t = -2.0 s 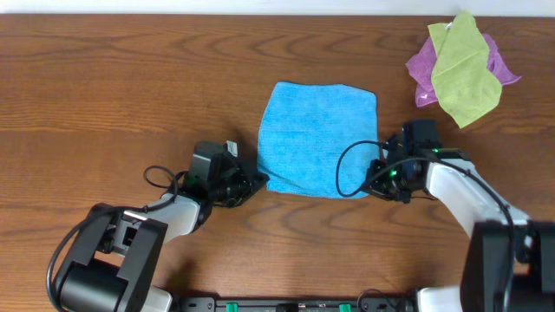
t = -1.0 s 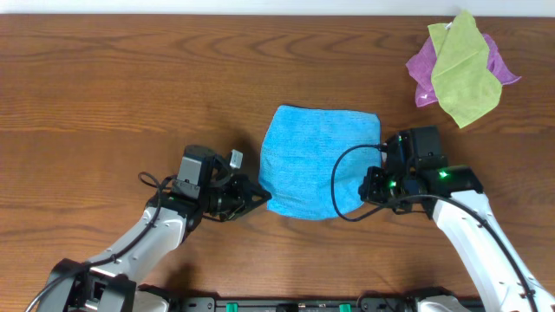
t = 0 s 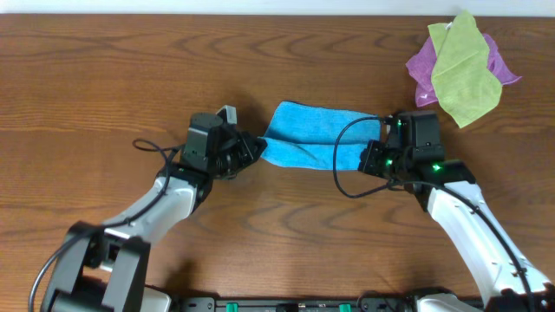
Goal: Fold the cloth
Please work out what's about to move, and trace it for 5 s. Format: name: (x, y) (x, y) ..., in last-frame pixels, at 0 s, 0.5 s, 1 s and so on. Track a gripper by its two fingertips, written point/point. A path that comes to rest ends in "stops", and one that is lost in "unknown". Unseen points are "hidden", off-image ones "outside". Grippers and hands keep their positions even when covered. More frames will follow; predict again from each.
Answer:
robot's left gripper: (265, 142)/(265, 141) (275, 109)/(275, 109) (274, 108)/(275, 108) (276, 105)/(277, 105) (281, 100)/(281, 100) (273, 105)/(278, 103) (251, 105)/(272, 95) (268, 104)/(274, 102) (285, 109)/(285, 109) (276, 115)/(277, 115) (274, 120)/(275, 120)
robot's right gripper: (362, 155)/(362, 155) (365, 141)/(365, 141) (367, 130)/(367, 130) (368, 131)/(368, 131) (368, 131)/(368, 131) (358, 132)/(373, 137) (355, 136)/(373, 142) (366, 148)/(388, 156) (366, 164)/(388, 178) (360, 161)/(379, 174) (357, 160)/(376, 175)

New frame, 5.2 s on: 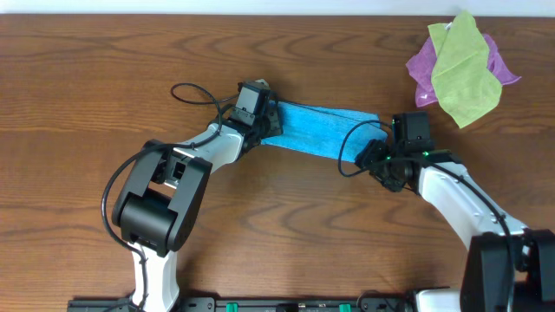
blue cloth: (323, 133) (323, 132) (322, 131) (321, 130) (321, 127) (320, 126) (312, 127) (304, 127) (297, 127) (291, 127) (285, 128)
robot's left gripper: (274, 120)/(275, 120) (274, 121)/(274, 121) (273, 122)/(274, 122) (272, 126)/(272, 126) (272, 126)/(272, 126) (272, 126)/(273, 126) (273, 127)/(274, 127) (275, 128)/(275, 128) (270, 129)/(270, 129) stops
robot's right gripper: (357, 158)/(376, 173) (355, 151)/(372, 166) (357, 144)/(371, 157) (369, 143)/(371, 145) (365, 144)/(365, 144) (366, 121)/(366, 121) (341, 116)/(341, 116) (324, 120)/(324, 120) (308, 111)/(308, 111) (300, 113)/(300, 113) (287, 112)/(287, 112)

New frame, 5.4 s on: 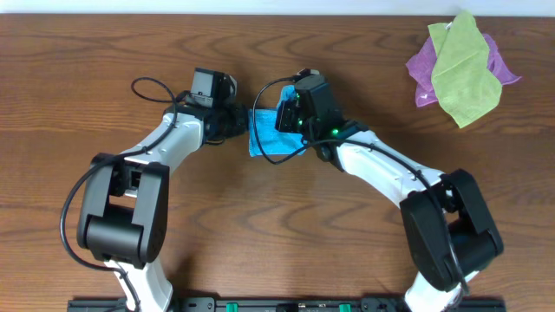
blue cloth: (281, 128) (275, 129) (265, 131) (260, 135) (256, 138) stops
robot's left gripper: (246, 123)/(246, 123) (235, 115)/(235, 115) (216, 114)/(217, 114) (206, 113)/(206, 112) (204, 112)/(204, 112) (189, 111)/(189, 111) (183, 100)/(184, 100) (188, 101)/(189, 100) (188, 104)/(200, 98) (182, 107)/(210, 94) (183, 107)/(211, 94)
robot's right gripper: (280, 109)/(280, 109) (269, 117)/(269, 117) (251, 121)/(251, 121) (243, 131)/(243, 131) (226, 143)/(241, 141) (212, 156)/(237, 152) (232, 131)/(268, 125) (247, 125)/(283, 120) (244, 122)/(278, 118) (242, 119)/(273, 116) (251, 122)/(256, 122)

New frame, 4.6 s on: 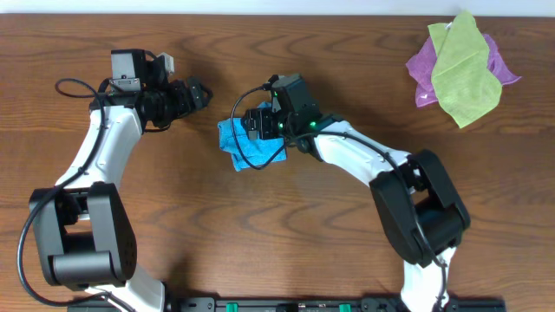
blue cloth: (253, 140) (252, 139) (241, 131) (236, 134) stops
robot's left gripper: (183, 107)/(211, 94) (183, 107)/(211, 94) (183, 107)/(211, 94) (183, 107)/(211, 94) (183, 107)/(211, 94) (171, 110)/(199, 94) (172, 121)/(201, 104) (178, 124)/(205, 106) (179, 124)/(206, 105) (169, 153)/(197, 129) (171, 189)/(197, 163)
robot's right gripper: (243, 122)/(272, 119) (251, 123)/(253, 122) (235, 110)/(236, 110) (216, 122)/(223, 121) (201, 132)/(216, 128) (235, 129)/(270, 124) (312, 130)/(358, 121) (376, 193)/(427, 191) (410, 207)/(459, 220) (415, 203)/(464, 219) (416, 204)/(466, 220)

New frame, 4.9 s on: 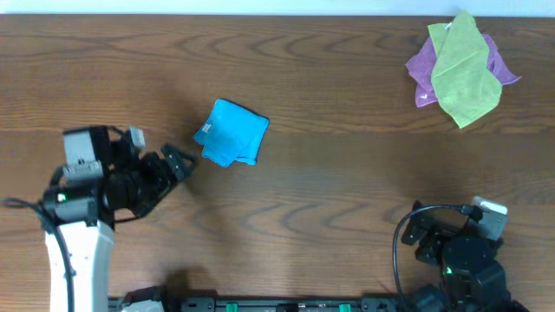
blue cloth: (232, 133) (232, 133) (232, 133) (232, 133) (235, 132) (237, 131) (240, 130) (247, 132) (220, 111) (185, 85) (165, 86)
robot's left gripper: (167, 185)/(195, 160) (203, 183)/(221, 157) (207, 178)/(225, 153) (208, 158)/(225, 134) (210, 148)/(226, 125) (217, 144)/(232, 125) (227, 141)/(231, 137) (237, 139)/(237, 139) (227, 115)/(227, 114) (179, 81)/(179, 81) (141, 86)/(141, 85)

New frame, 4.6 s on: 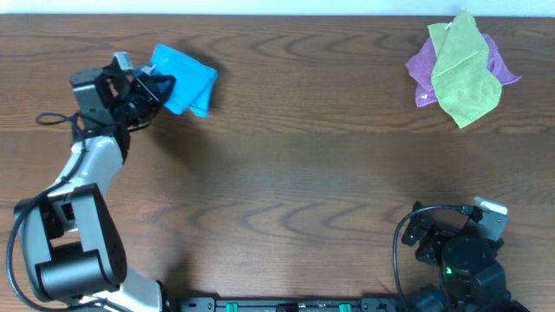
blue cloth: (178, 80) (161, 88) (145, 96) (141, 97) (141, 102) stops
robot's left gripper: (170, 79)/(170, 78) (138, 86)/(138, 86) (138, 95)/(139, 95) (127, 103)/(139, 87) (112, 111)/(128, 85) (108, 126)/(122, 99) (93, 116)/(110, 88) (112, 83)/(138, 69) (141, 89)/(176, 95) (134, 157)/(181, 161) (137, 215)/(181, 212)

